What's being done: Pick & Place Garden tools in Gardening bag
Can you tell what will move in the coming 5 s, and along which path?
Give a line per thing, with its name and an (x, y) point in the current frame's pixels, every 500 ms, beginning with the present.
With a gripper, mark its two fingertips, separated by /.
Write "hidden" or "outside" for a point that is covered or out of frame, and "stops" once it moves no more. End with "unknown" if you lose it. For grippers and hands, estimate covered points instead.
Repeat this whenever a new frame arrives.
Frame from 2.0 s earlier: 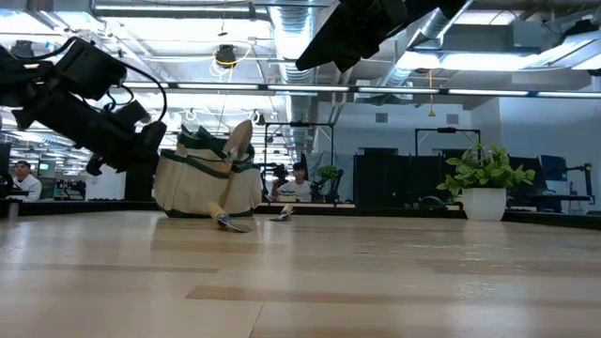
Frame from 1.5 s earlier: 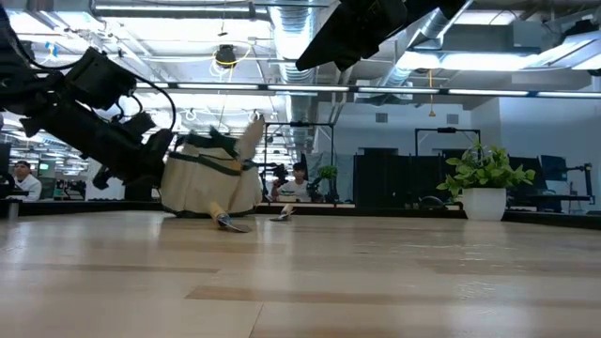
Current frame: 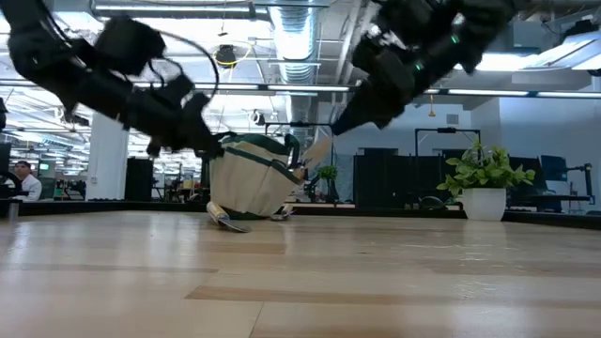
narrow wooden-handled trowel: (306, 162) (306, 162) (306, 162) (306, 162) (306, 162) (305, 162) (308, 166) (307, 165) (306, 164) (299, 164) (287, 164)
robot's left gripper: (224, 151)/(224, 151) (221, 78)/(221, 78) (218, 69)/(218, 69) stops
robot's right gripper: (332, 131)/(332, 131) (343, 146)/(343, 146) (328, 177)/(328, 177) (317, 180)/(317, 180) (300, 173)/(300, 173) (294, 165)/(294, 165) (328, 202)/(328, 202) (319, 130)/(319, 130) (358, 139)/(358, 139) (317, 172)/(317, 172) (283, 178)/(283, 178)

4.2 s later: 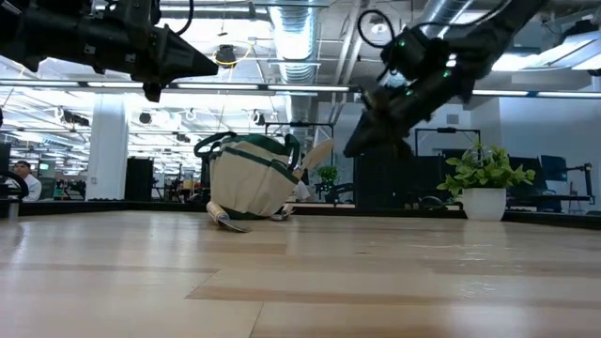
beige and green gardening bag: (251, 177) (244, 176) (238, 176) (232, 176) (231, 176) (237, 176) (237, 176) (237, 176) (232, 176) (225, 177) (217, 177)
narrow wooden-handled trowel: (306, 164) (294, 164) (282, 164) (270, 163) (271, 162) (283, 163) (284, 162) (284, 162) (280, 163) (273, 164) (267, 164)
robot's left gripper: (217, 68)/(217, 68) (217, 69)/(217, 68) (217, 69)/(217, 69) (217, 69)/(217, 69) (217, 69)/(217, 69) (217, 69)/(217, 69) (243, 93)/(243, 93) (276, 144)/(276, 144) (270, 185)/(270, 185) (242, 188)/(242, 188) (250, 168)/(250, 168)
robot's right gripper: (341, 153)/(341, 153) (305, 174)/(305, 174) (273, 177)/(273, 177) (264, 154)/(264, 154) (260, 148)/(260, 148) (272, 148)/(272, 148) (311, 68)/(311, 68) (340, 44)/(340, 44) (349, 42)/(349, 42) (350, 45)/(350, 45) (358, 57)/(358, 57)

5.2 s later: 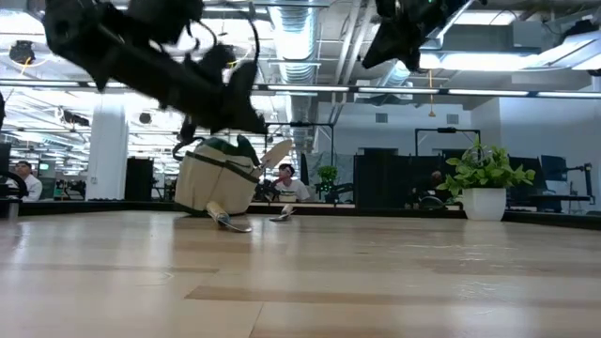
small wooden-handled rake: (283, 213) (283, 213) (283, 213) (283, 213) (283, 213) (283, 213) (279, 212) (275, 211) (271, 209) (299, 207) (334, 149)
robot's left gripper: (266, 131)/(266, 131) (230, 64)/(230, 64) (210, 53)/(210, 53) (191, 50)/(191, 50) (188, 55)/(188, 55) (188, 55)/(188, 55) (188, 55)/(188, 55) (188, 54)/(188, 54) (188, 54)/(188, 54) (188, 54)/(188, 54) (184, 57)/(184, 57)
robot's right gripper: (362, 67)/(362, 67) (353, 126)/(353, 126) (316, 174)/(316, 174) (302, 198)/(302, 198) (295, 196)/(304, 206) (293, 198)/(303, 207) (292, 199)/(302, 207) (281, 213)/(291, 221) (283, 213)/(284, 213) (313, 205)/(313, 205) (348, 145)/(348, 145)

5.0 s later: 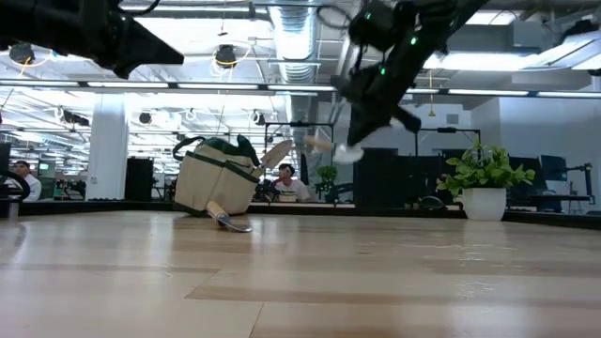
small wooden-handled rake: (334, 149) (277, 98) (238, 109) (226, 132) hidden hidden hidden hidden hidden hidden hidden
robot's left gripper: (184, 57)/(184, 57) (174, 71)/(174, 71) (173, 72)/(173, 72) (173, 72)/(173, 72) (173, 72)/(173, 72) (173, 72)/(173, 72) (177, 71)/(177, 71) (180, 138)/(180, 138) (201, 116)/(201, 116) (197, 150)/(196, 150) (210, 162)/(210, 162)
robot's right gripper: (348, 145)/(348, 145) (293, 94)/(293, 94) (251, 107)/(251, 107) (237, 135)/(237, 135) (239, 137)/(241, 138) (244, 98)/(251, 103) (249, 43)/(250, 44) (256, 71)/(256, 71) (303, 86)/(303, 86) (317, 101)/(317, 101) (341, 90)/(341, 90)

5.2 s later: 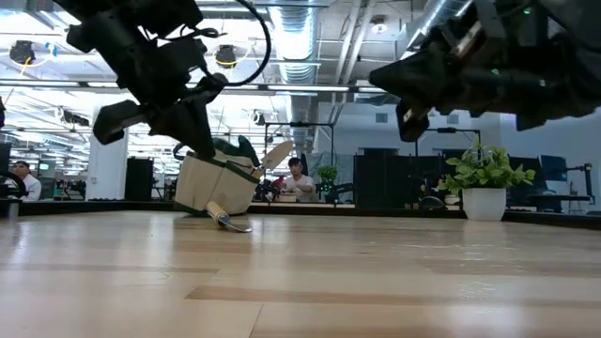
wide wooden-handled trowel: (226, 219) (226, 219) (226, 219) (226, 219) (226, 219) (226, 219) (229, 214) (245, 191) (261, 167) (258, 117) (227, 55)
robot's left gripper: (215, 154)/(215, 154) (231, 141)/(231, 141) (249, 158)/(249, 158) (233, 159)/(233, 159) (247, 147)/(246, 148) (245, 161)/(227, 171) (229, 203)/(213, 209) (219, 217)/(207, 220) (214, 217)/(209, 217) (247, 119)/(244, 119) (209, 87)/(207, 84)
robot's right gripper: (365, 78)/(365, 78) (383, 69)/(383, 69) (415, 85)/(415, 85) (415, 97)/(415, 97) (415, 97)/(415, 97) (416, 102)/(416, 102) (418, 101)/(418, 101) (419, 100)/(419, 100) (418, 95)/(418, 95) (417, 80)/(417, 80) (400, 25)/(400, 25)

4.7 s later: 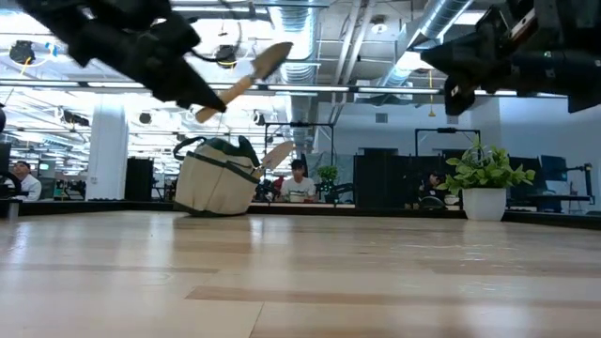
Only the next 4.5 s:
wide wooden-handled trowel: (246, 81) (215, 38) (184, 18) (180, 12) (182, 13) (186, 15) (190, 13) (204, 16) (208, 37) (209, 66)
robot's left gripper: (228, 106)/(227, 105) (204, 68)/(201, 64) (175, 50)/(170, 44) (166, 42)/(160, 35) (170, 46)/(165, 40) (174, 50)/(169, 43) (183, 55)/(170, 37) (194, 48)/(180, 25) (178, 13)/outside (176, 15)/(176, 15)
robot's right gripper: (418, 57)/(418, 57) (358, 24)/(358, 24) outside outside/(213, 4) outside outside outside outside (220, 12)/(220, 12) (219, 33)/(219, 33)

